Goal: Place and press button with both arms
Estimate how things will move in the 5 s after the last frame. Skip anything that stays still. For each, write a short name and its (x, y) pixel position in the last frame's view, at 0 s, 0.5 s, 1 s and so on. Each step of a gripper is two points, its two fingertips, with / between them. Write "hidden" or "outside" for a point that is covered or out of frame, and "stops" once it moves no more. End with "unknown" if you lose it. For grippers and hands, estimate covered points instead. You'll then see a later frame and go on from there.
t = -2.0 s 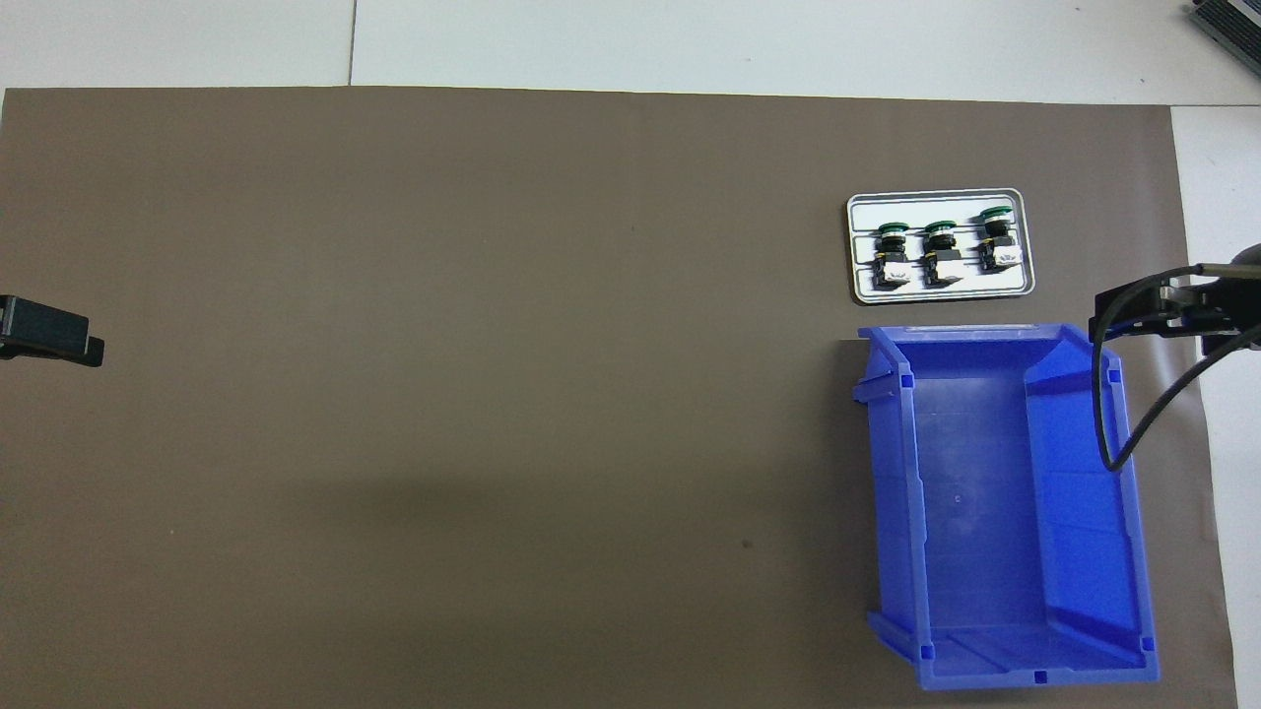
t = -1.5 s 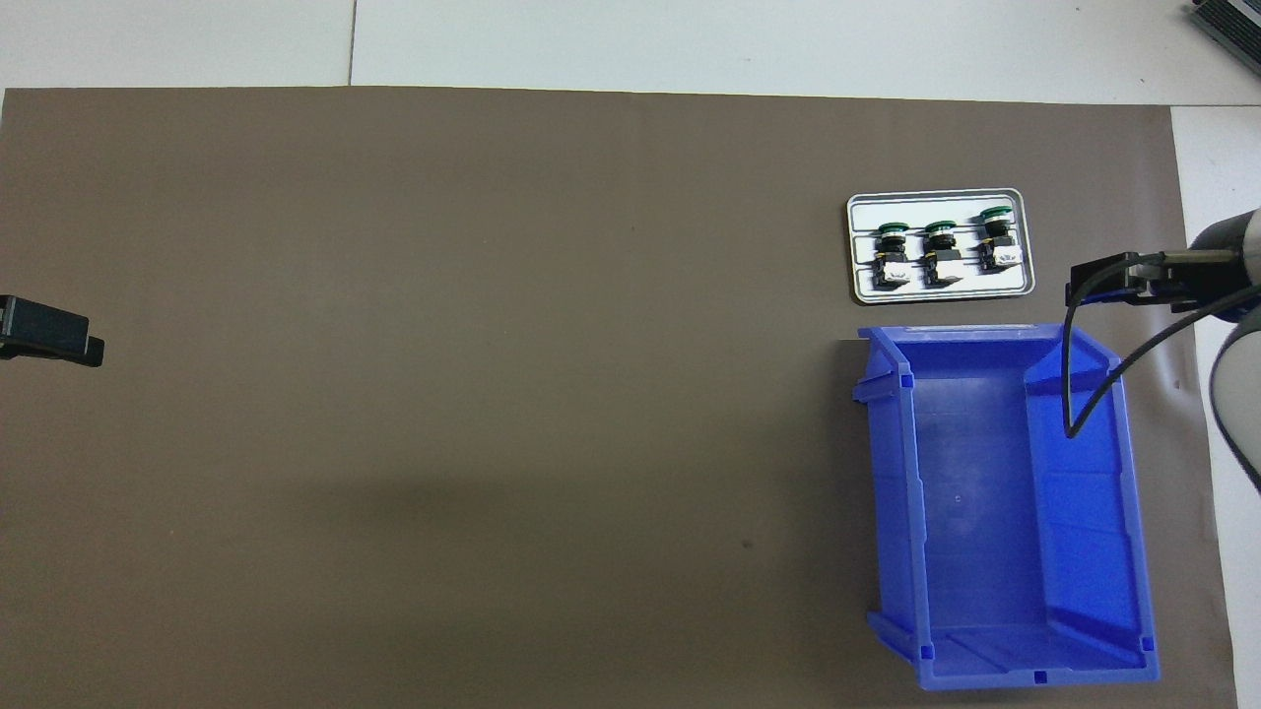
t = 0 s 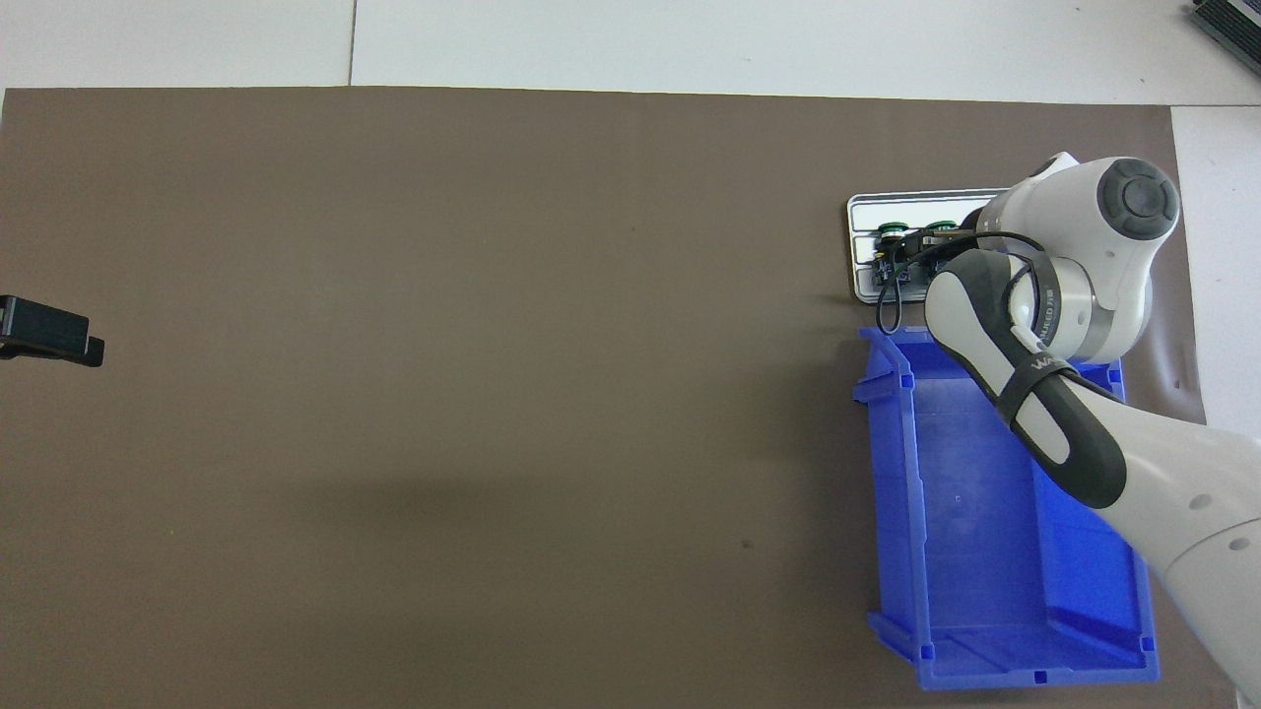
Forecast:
green-capped push button: (942, 252) (951, 241) (975, 211) hidden hidden hidden hidden hidden hidden (607, 404) (607, 404)
robot's left gripper: (86, 352)/outside (86, 352)/outside (86, 352)/outside (86, 352)/outside (86, 352)/outside (86, 352)/outside (86, 352)/outside (86, 352)/outside (108, 350)/outside (263, 334)/(169, 304) (435, 359)/(366, 310)
robot's right gripper: (953, 254)/(901, 253) (939, 254)/(911, 254) (984, 210)/(950, 209) (859, 220)/(826, 201) (670, 286)/(653, 252) (578, 364)/(571, 332) (599, 396)/(595, 365) (605, 419)/(594, 368) (706, 336)/(674, 263) (923, 268)/(856, 211) (1149, 289)/(1053, 256)

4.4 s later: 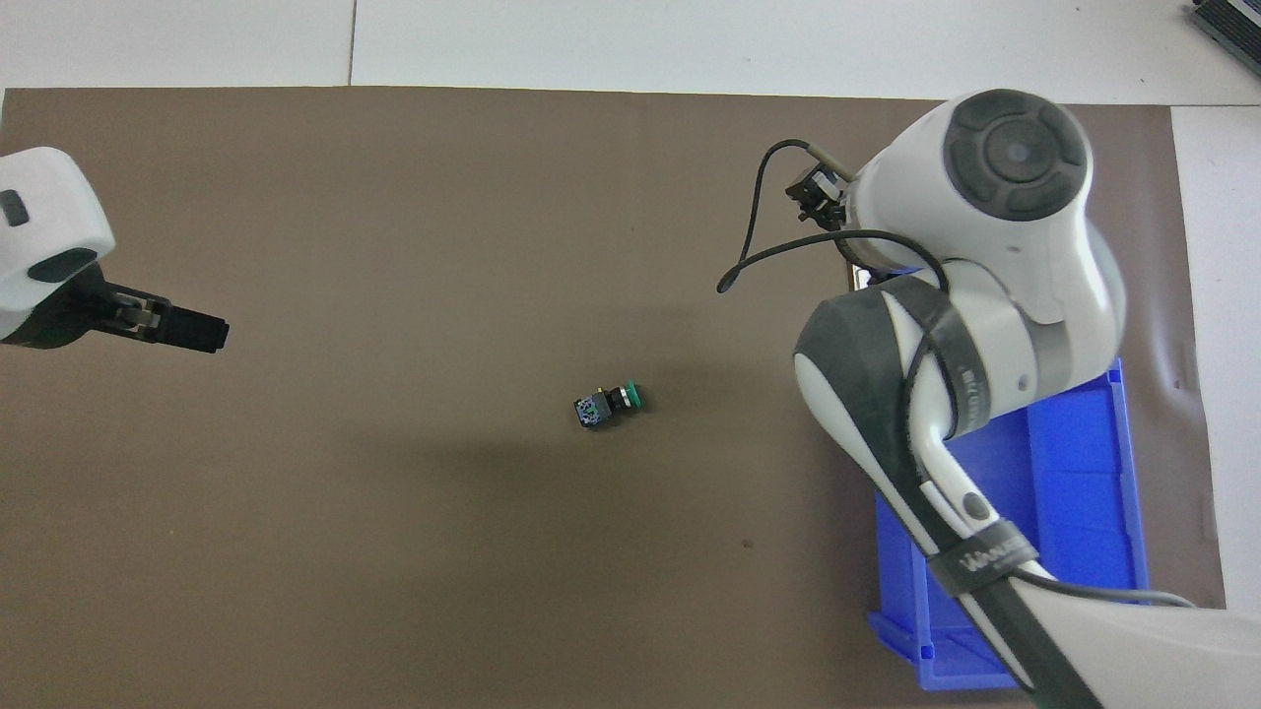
green-capped push button: (607, 404) (607, 404) (607, 404) (607, 404) hidden hidden hidden hidden (597, 349) (561, 318) (564, 319)
robot's left gripper: (206, 332)/(107, 308) (397, 356)/(321, 312) (518, 381)/(462, 324) (581, 403)/(537, 344) (632, 422)/(594, 365) (641, 423)/(604, 369) (643, 417)/(626, 390) (639, 397)/(622, 373) (612, 345)/(590, 325) (573, 320)/(554, 301) (579, 319)/(559, 300)
robot's right gripper: (861, 277)/(802, 215) (1099, 281)/(1009, 242) (1243, 311)/(1135, 295) (1234, 339)/(1128, 328) (1220, 351)/(1113, 338) stops

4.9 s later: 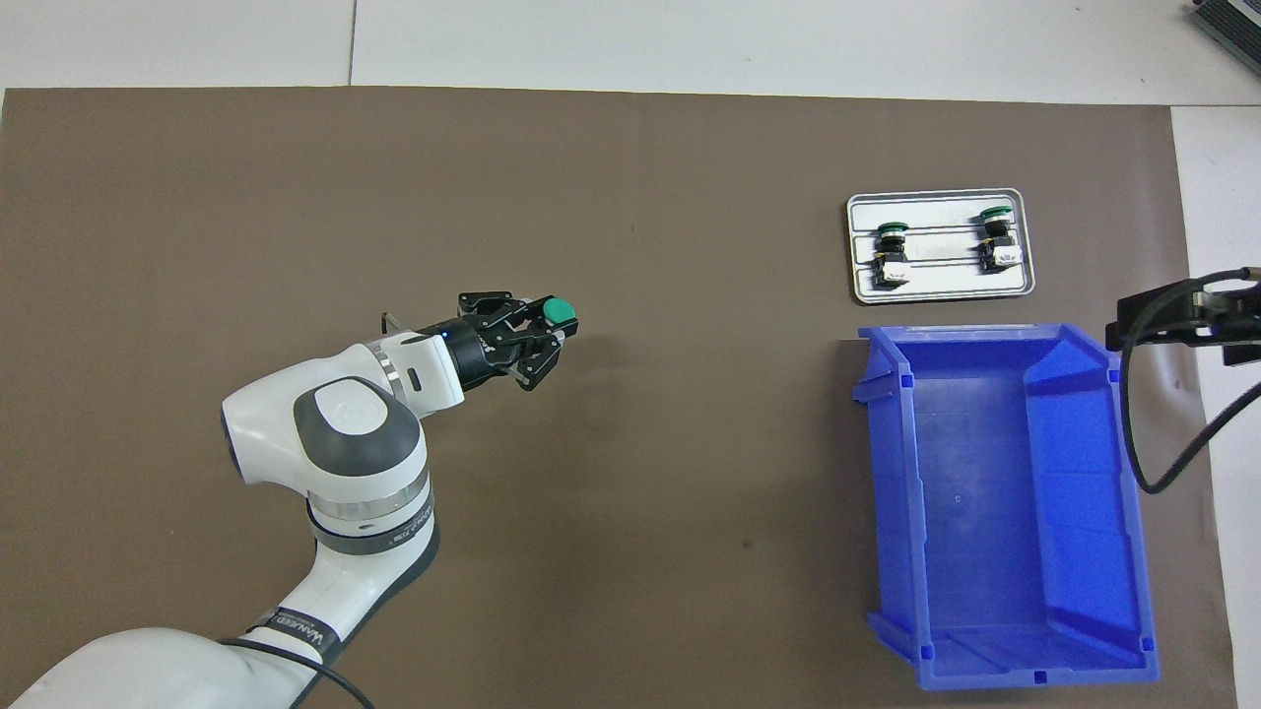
green-capped push button: (556, 317) (585, 330) (585, 368) (579, 390) (570, 386) (564, 381) stops
robot's left gripper: (571, 320)/(551, 300) (602, 334)/(584, 312) (597, 380)/(582, 356) (596, 393)/(580, 367) (585, 400)/(562, 365) (560, 394)/(537, 357) (537, 379)/(513, 344) (520, 373)/(495, 341) (521, 374)/(498, 342) (515, 360)/(489, 335) (533, 378)/(514, 365)

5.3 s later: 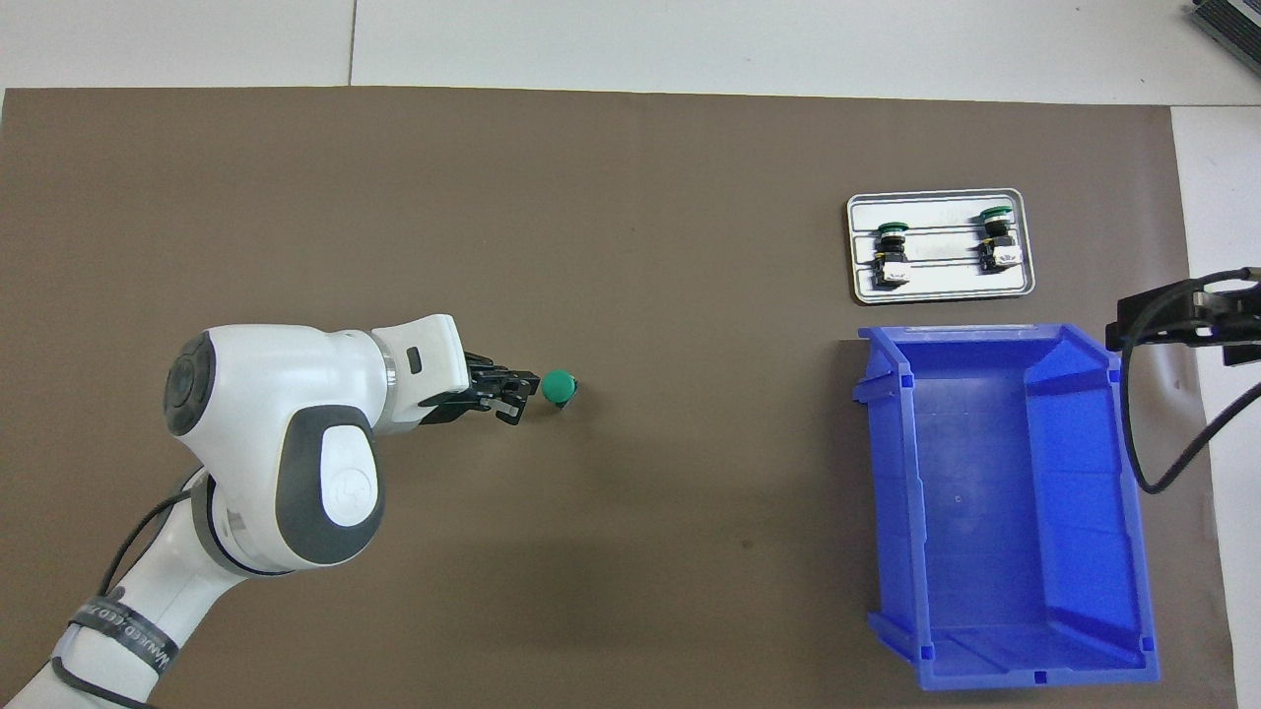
robot's left gripper: (533, 388)/(533, 388) (545, 373)/(545, 373) (560, 381)/(559, 381) (558, 383)/(558, 383) (497, 352)/(471, 338) (348, 381)/(271, 360) (197, 348)/(101, 334) (159, 303)/(54, 289) (145, 348)/(38, 339) stops
robot's right gripper: (1219, 352)/(1114, 338) (1219, 352)/(1114, 338) (1219, 352)/(1114, 338) (1219, 352)/(1114, 338) (1219, 352)/(1114, 338) (1212, 348)/(1106, 336) (973, 322)/(872, 306) (676, 327)/(596, 290) (572, 378)/(506, 336) (582, 390)/(521, 351) (579, 396)/(524, 361)

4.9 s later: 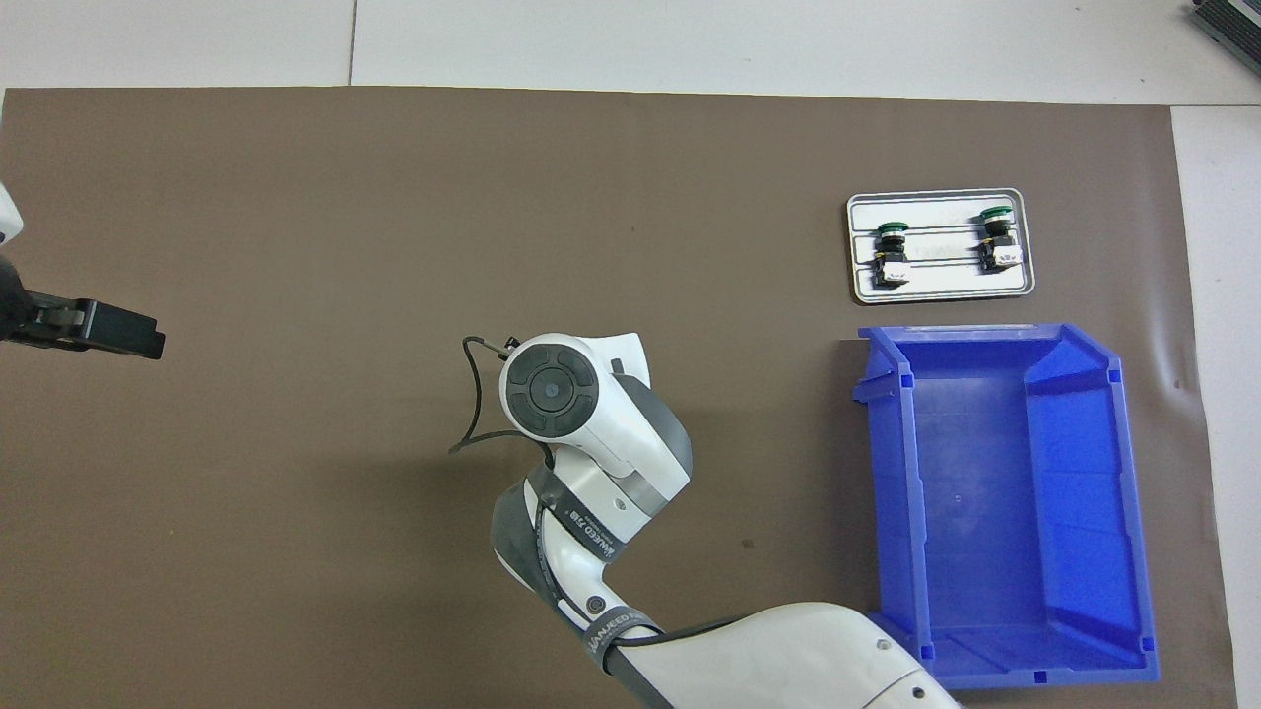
robot's right gripper: (581, 396)/(524, 360) (564, 386)/(540, 374) (693, 311)/(665, 300) (958, 306)/(927, 301) (1010, 385)/(983, 384) (966, 406)/(941, 404) (962, 414)/(924, 410) (996, 384)/(928, 378) (1102, 334)/(1020, 326) outside/(1170, 324) (1243, 344)/(1135, 339)

